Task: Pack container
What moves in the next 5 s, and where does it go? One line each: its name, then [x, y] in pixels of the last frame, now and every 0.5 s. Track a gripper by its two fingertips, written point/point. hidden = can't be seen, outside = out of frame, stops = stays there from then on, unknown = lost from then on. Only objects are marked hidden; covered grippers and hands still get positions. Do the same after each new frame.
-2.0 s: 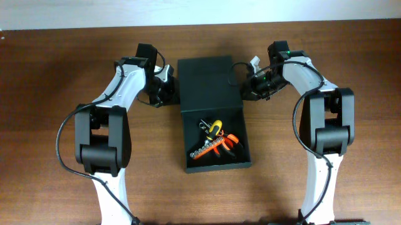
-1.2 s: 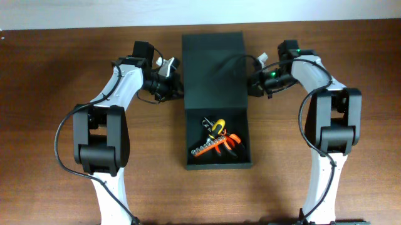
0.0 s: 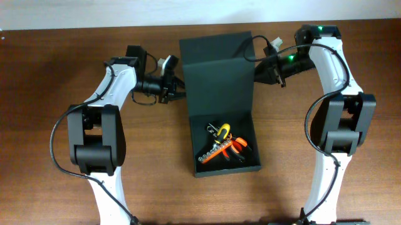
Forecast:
dark green box with hinged lid: [221, 103] [221, 112] [226, 134] [226, 146] stops
robot's left gripper: [194, 93]/[194, 93] [194, 92]/[194, 92] [205, 110]/[205, 110] [208, 112]/[208, 112] [155, 134]/[155, 134] [169, 142]/[169, 142] [178, 148]/[178, 148] [181, 157]/[181, 157] [187, 152]/[187, 152] [190, 147]/[190, 147] [192, 142]/[192, 142]
robot's right gripper: [247, 78]/[247, 78] [248, 83]/[248, 83] [256, 79]/[256, 79] [266, 84]/[266, 84] [292, 96]/[298, 97] [293, 121]/[299, 122] [287, 139]/[291, 139] [285, 139]/[285, 139] [274, 147]/[274, 147] [264, 149]/[264, 149] [264, 150]/[264, 150]

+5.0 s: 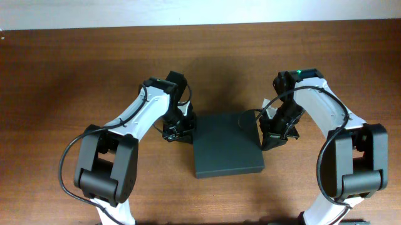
robot's left gripper: [192, 142]/[192, 142] [193, 137]/[193, 137] [189, 133]/[189, 133] [178, 125]/[178, 125] [119, 84]/[125, 81] [109, 111]/[115, 108] [94, 115]/[129, 101] stops
robot's right gripper: [264, 150]/[264, 150] [263, 151]/[263, 151] [262, 145]/[262, 145] [270, 119]/[271, 119] [330, 72]/[363, 80] [324, 121]/[362, 133] [315, 145]/[352, 157] [318, 160]/[358, 171] stops

